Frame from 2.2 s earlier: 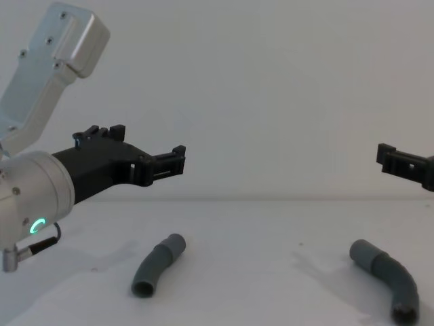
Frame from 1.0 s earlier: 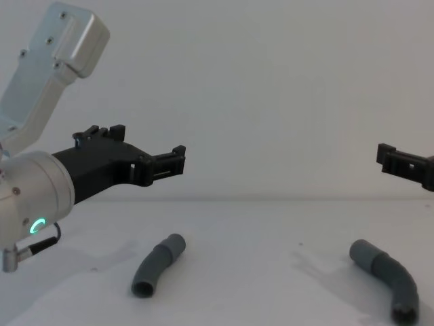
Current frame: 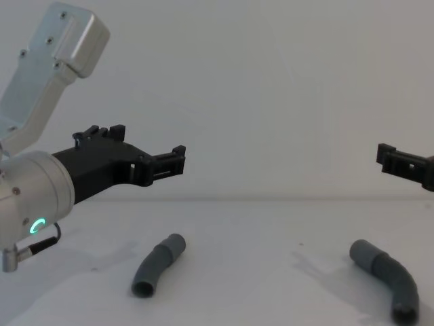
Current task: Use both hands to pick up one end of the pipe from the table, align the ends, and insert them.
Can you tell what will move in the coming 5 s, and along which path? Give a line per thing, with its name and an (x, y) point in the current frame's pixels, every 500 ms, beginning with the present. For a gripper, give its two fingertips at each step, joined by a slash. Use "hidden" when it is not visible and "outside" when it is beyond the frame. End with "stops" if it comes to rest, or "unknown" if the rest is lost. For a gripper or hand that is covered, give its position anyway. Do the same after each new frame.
robot's left gripper: (126, 130)/(182, 152) (126, 130)/(182, 152) (126, 130)/(182, 152) (127, 134)/(183, 157) (134, 163)/(189, 186) (141, 200)/(198, 218) (135, 223)/(195, 233) (129, 248)/(188, 257) (131, 254)/(189, 265) (138, 254)/(194, 267) (142, 253)/(198, 267)

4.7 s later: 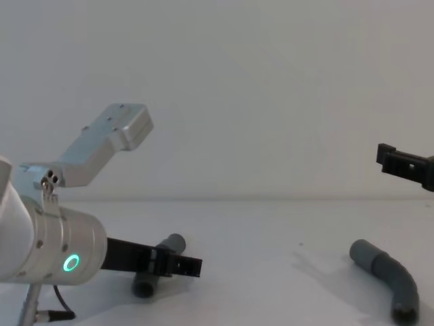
gray pipe with white connector: (158, 262) (158, 262) (158, 262) (163, 263) (169, 264) (174, 265) stops
robot's left gripper: (140, 254)/(196, 267) (144, 251)/(199, 265) (152, 249)/(206, 263) (157, 250)/(210, 262) (170, 253)/(199, 259) (174, 254)/(194, 258) stops
robot's right gripper: (383, 144)/outside (383, 144)/outside (383, 144)/outside (383, 144)/outside (383, 144)/outside (383, 144)/outside (383, 143)/outside (379, 148)/outside (387, 170)/outside (393, 206)/outside (384, 234)/outside

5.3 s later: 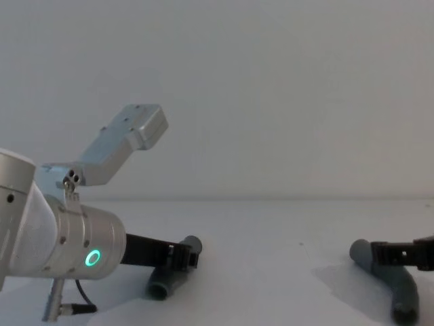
gray pipe with open socket: (391, 275) (391, 275) (391, 275) (391, 275) (391, 275) (391, 275) (383, 276) (380, 280) stops
robot's right gripper: (378, 241)/outside (370, 253)/(431, 241) (358, 259)/(419, 248) (354, 264)/(415, 252) (351, 266)/(412, 254) (349, 273)/(410, 260) (354, 274)/(400, 263) (369, 271)/(386, 267) (374, 270)/(383, 268) stops

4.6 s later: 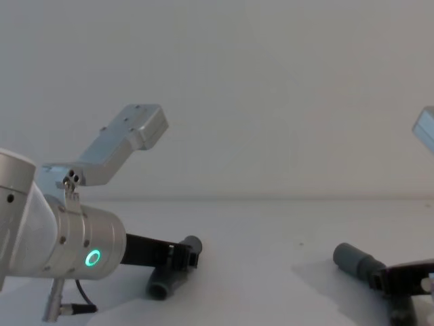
gray pipe with white connector: (174, 265) (174, 265) (174, 265) (181, 245) (190, 221) (191, 220) (187, 221) (196, 225) (194, 245) (184, 266) (182, 276)
gray pipe with open socket: (381, 280) (381, 280) (381, 280) (386, 262) (391, 240) (399, 231) (403, 236) (414, 258) (428, 297) (431, 303) (417, 277)
robot's left gripper: (175, 254)/(194, 258) (175, 254)/(194, 258) (175, 254)/(194, 258) (181, 243)/(200, 248) (193, 209)/(212, 217) (198, 207)/(215, 216) (194, 212)/(208, 223) (207, 212)/(218, 224) (216, 234)/(222, 249) (204, 257)/(206, 274) (204, 266)/(204, 284)
robot's right gripper: (374, 270)/(383, 268) (374, 270)/(383, 268) (374, 270)/(383, 268) (376, 264)/(385, 262) (382, 229)/(390, 227) (391, 218)/(398, 215) (399, 226)/(405, 220) (408, 249)/(410, 241) (429, 294)/(427, 282) outside (418, 275)/(416, 263)

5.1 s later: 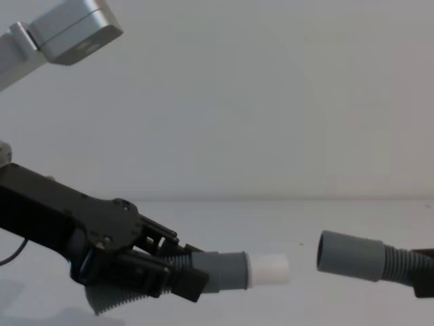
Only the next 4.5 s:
gray pipe with white connector: (182, 277) (183, 278) (184, 279) (184, 280) (189, 281) (193, 283) (196, 288) stops
gray pipe with open socket: (414, 271) (406, 268) (398, 266) (403, 280) (401, 292) (393, 295) (385, 293) (381, 291) stops
robot's left gripper: (205, 267)/(204, 285) (204, 268)/(203, 287) (206, 269)/(205, 288) (206, 271)/(204, 289) (210, 271)/(209, 289) (214, 273)/(213, 291) (218, 279)/(216, 297) stops
robot's right gripper: (414, 271)/(413, 260) (407, 273)/(406, 261) (398, 264)/(397, 253) (401, 277)/(400, 266) (403, 292)/(401, 279) (395, 297)/(393, 285) (383, 292)/(382, 280) (378, 290)/(378, 278) stops

